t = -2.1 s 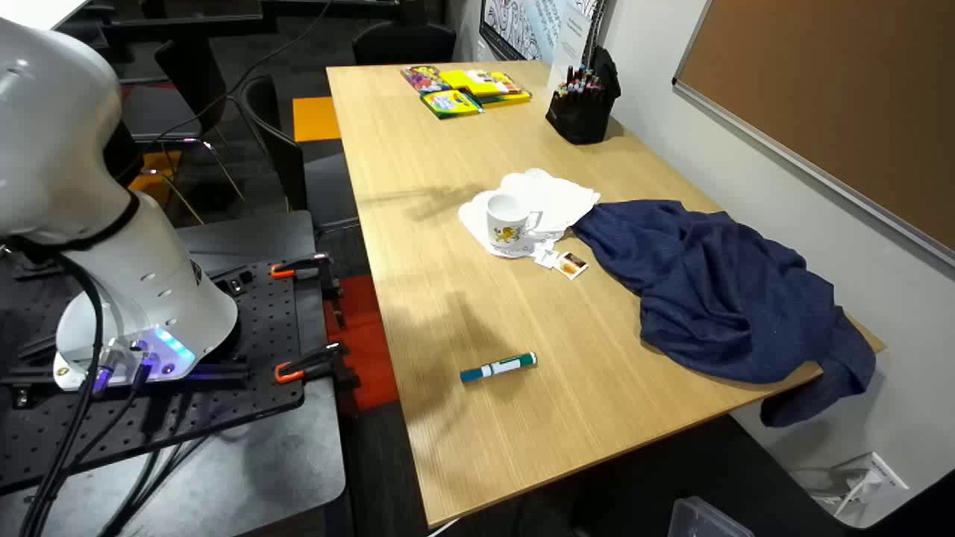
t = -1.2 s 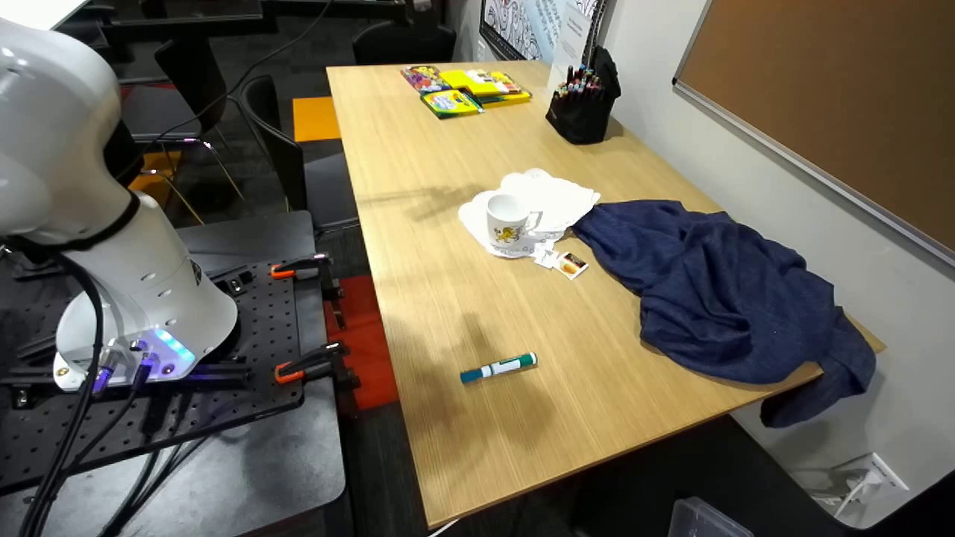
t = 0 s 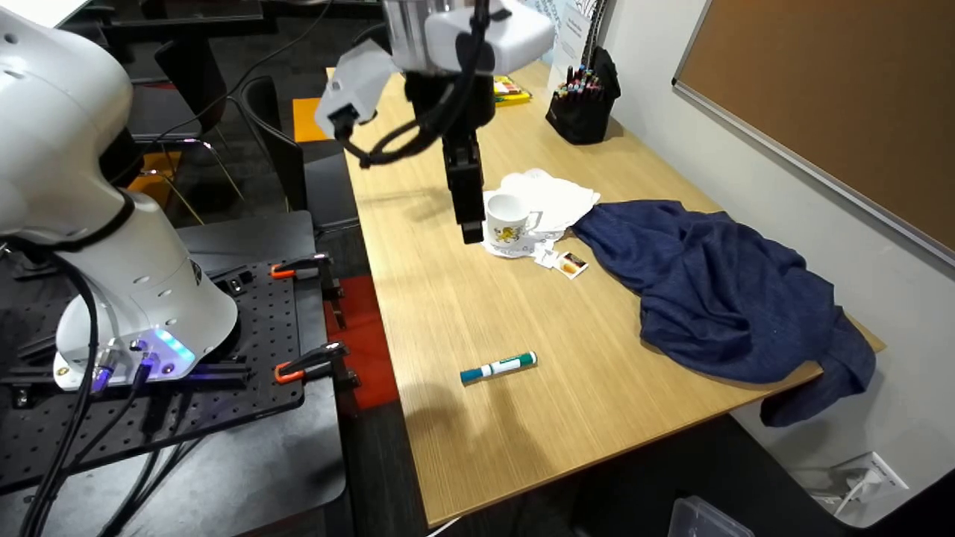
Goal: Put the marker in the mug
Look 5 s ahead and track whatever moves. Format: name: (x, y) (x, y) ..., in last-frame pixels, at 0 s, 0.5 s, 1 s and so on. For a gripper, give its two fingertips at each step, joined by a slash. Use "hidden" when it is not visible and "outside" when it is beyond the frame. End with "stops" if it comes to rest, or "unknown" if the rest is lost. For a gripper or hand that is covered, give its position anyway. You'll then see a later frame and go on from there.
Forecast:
gripper: (478, 234)/(470, 190) (469, 298)/(462, 249) (489, 296)/(481, 247) (504, 332)/(496, 282) (513, 377)/(501, 326) (510, 391)/(494, 343) (511, 385)/(490, 339) (527, 386)/(504, 343) (528, 385)/(511, 353) (523, 379)/(518, 369) (532, 362)/(527, 353)

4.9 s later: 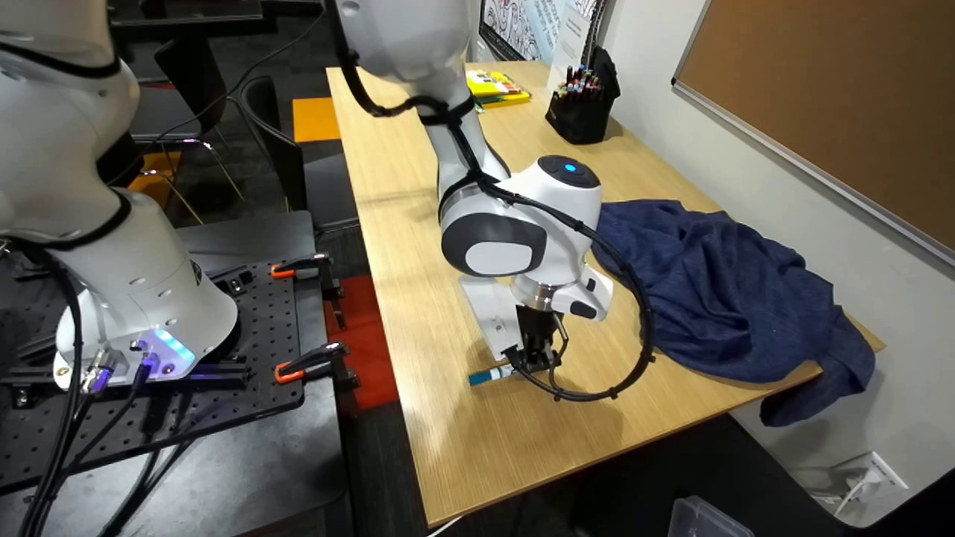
green and white marker: (507, 368) (516, 307) (525, 246) (520, 197) (518, 189) (521, 181) (523, 165) (525, 150) (519, 137) (506, 133) (502, 137)
gripper: (528, 372)/(523, 363) (546, 316)/(541, 307) (548, 249)/(542, 242) (543, 198)/(538, 192) (539, 190)/(534, 184) (542, 181)/(536, 174) (542, 157)/(535, 151) (546, 135)/(536, 131) (528, 119)/(518, 116) (510, 123)/(500, 121) (511, 119)/(500, 118)

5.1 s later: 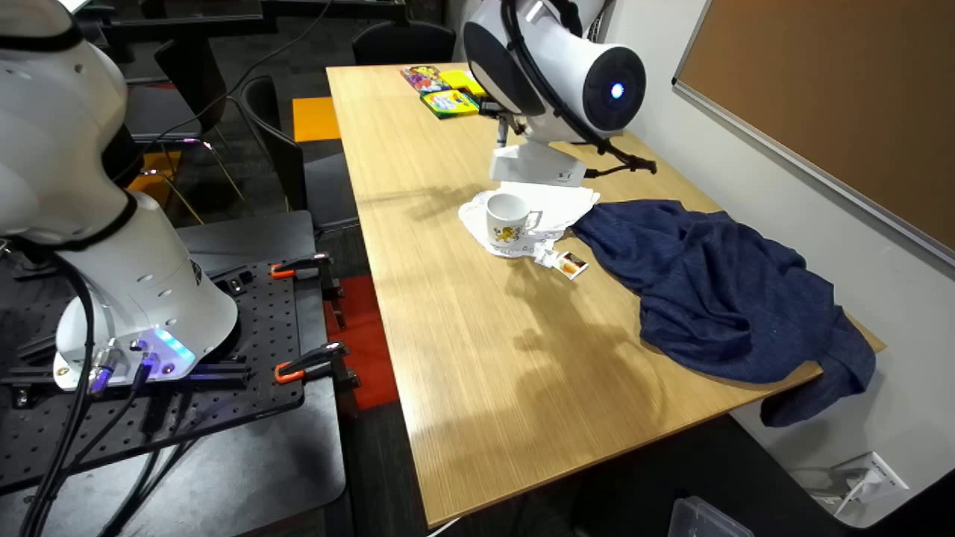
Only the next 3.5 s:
green and white marker: (501, 137) (501, 158) (503, 180) (504, 188) (505, 195) (505, 202) stops
gripper: (510, 118)/(500, 117) (508, 128)/(498, 128) (506, 142)/(496, 143) (509, 153)/(500, 154) (518, 158)/(509, 158) (520, 164)/(503, 164) (531, 164)/(490, 165) (529, 125)/(485, 130)

